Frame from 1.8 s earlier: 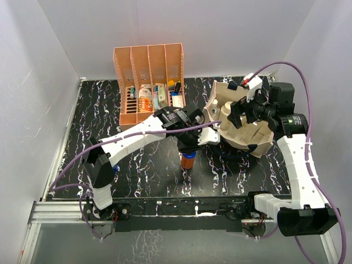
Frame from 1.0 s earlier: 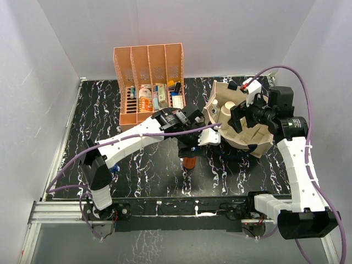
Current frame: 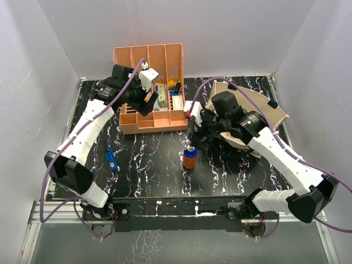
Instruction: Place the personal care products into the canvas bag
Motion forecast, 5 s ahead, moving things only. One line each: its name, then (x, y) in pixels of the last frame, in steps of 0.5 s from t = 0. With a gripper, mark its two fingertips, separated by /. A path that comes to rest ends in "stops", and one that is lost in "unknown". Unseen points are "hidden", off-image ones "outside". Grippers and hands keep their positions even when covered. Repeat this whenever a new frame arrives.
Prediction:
orange pump bottle with blue top: (190, 157) (190, 157) (190, 157) (190, 157) (190, 157) (194, 158) stops
robot's left gripper: (140, 98)/(153, 110) (139, 98)/(152, 109) (139, 98)/(152, 109) (139, 98)/(152, 109) (140, 99)/(153, 110) (143, 100)/(155, 111) (146, 102)/(158, 112) stops
robot's right gripper: (190, 143)/(196, 123) (189, 152)/(189, 132) (190, 158)/(189, 144) (189, 155)/(188, 146) (188, 152)/(188, 146) (192, 153)/(193, 147) (195, 147)/(196, 145) (193, 158)/(198, 138) (195, 165)/(200, 145) (193, 163)/(198, 145) (194, 163)/(199, 148)

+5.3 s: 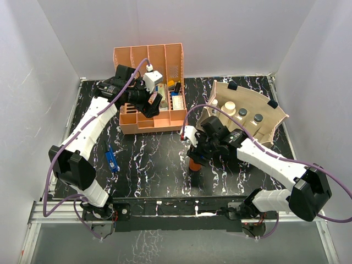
orange pump bottle with blue top: (196, 159) (197, 153) (215, 132) (233, 115) (253, 119) (264, 124) (267, 126) (267, 126) (267, 127) (267, 128) (267, 130)
robot's left gripper: (147, 102)/(159, 113) (148, 103)/(159, 114) (159, 101)/(170, 112) (179, 100)/(188, 113) (204, 105)/(208, 122) (224, 119)/(225, 136) (235, 127)/(233, 144) (240, 141)/(238, 151) (240, 146)/(240, 149) stops
robot's right gripper: (194, 161)/(198, 149) (195, 154)/(200, 143) (204, 130)/(211, 118) (235, 111)/(247, 103) (254, 109)/(270, 103) (259, 118)/(274, 113) (262, 118)/(277, 113) (263, 122)/(278, 118) (263, 122)/(278, 119) (264, 123)/(279, 121) (264, 125)/(279, 124)

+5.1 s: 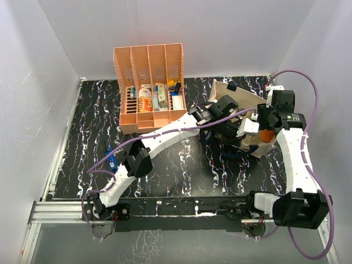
robot's right gripper: (264, 125)/(279, 124) (265, 129)/(279, 129) (262, 132)/(275, 132) (261, 131)/(275, 130) (261, 132)/(277, 129) (261, 130)/(280, 126) (268, 122)/(286, 117) (259, 114)/(273, 109) (246, 114)/(258, 110) (251, 114)/(261, 111) (252, 115)/(261, 112)

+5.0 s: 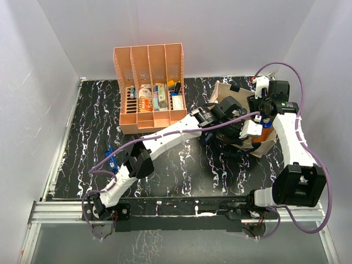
robot's left gripper: (243, 146)/(243, 146) (243, 146)/(243, 146) (243, 146)/(243, 147) (243, 146)/(243, 147) (243, 146)/(243, 147) (243, 146)/(243, 147) (243, 146)/(243, 147) (245, 140)/(245, 141) (246, 136)/(246, 136) (248, 135)/(248, 135) (248, 133)/(248, 134)
robot's right gripper: (252, 115)/(261, 112) (257, 120)/(265, 118) (251, 118)/(263, 116) (251, 115)/(262, 113) (255, 117)/(264, 116) (255, 117)/(267, 116) (250, 116)/(266, 114) (249, 103)/(265, 98) (249, 100)/(267, 96) (250, 105)/(267, 101) (253, 104)/(272, 100)

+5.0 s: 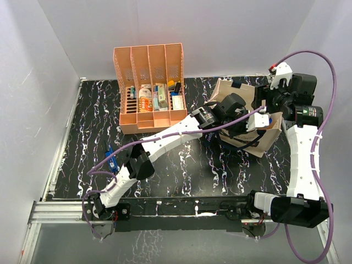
robot's left gripper: (248, 133)/(248, 134) (248, 133)/(248, 134) (249, 135)/(249, 135) (249, 136)/(249, 137) (249, 137)/(249, 137) (249, 137)/(249, 138) (249, 137)/(249, 138) (249, 137)/(249, 138) (249, 138)/(249, 138) (249, 136)/(249, 136) (255, 116)/(258, 131)
robot's right gripper: (253, 104)/(271, 100) (261, 111)/(276, 108) (264, 112)/(276, 110) (267, 109)/(276, 109) (267, 107)/(276, 107) (266, 112)/(273, 112) (267, 115)/(273, 114) (267, 124)/(273, 124) (266, 123)/(276, 122) (265, 100)/(282, 98) (263, 96)/(280, 95)

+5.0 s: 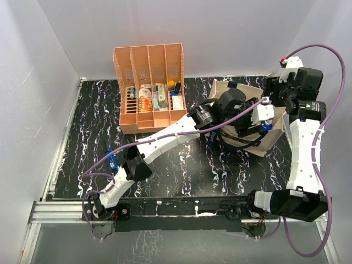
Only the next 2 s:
robot's left gripper: (255, 116)/(257, 131) (215, 77)/(228, 98) (128, 56)/(150, 64) (97, 55)/(121, 59) (99, 67)/(122, 73)
robot's right gripper: (263, 96)/(280, 95) (262, 88)/(288, 87) (267, 84)/(295, 83) (265, 81)/(291, 80) (269, 81)/(297, 79)

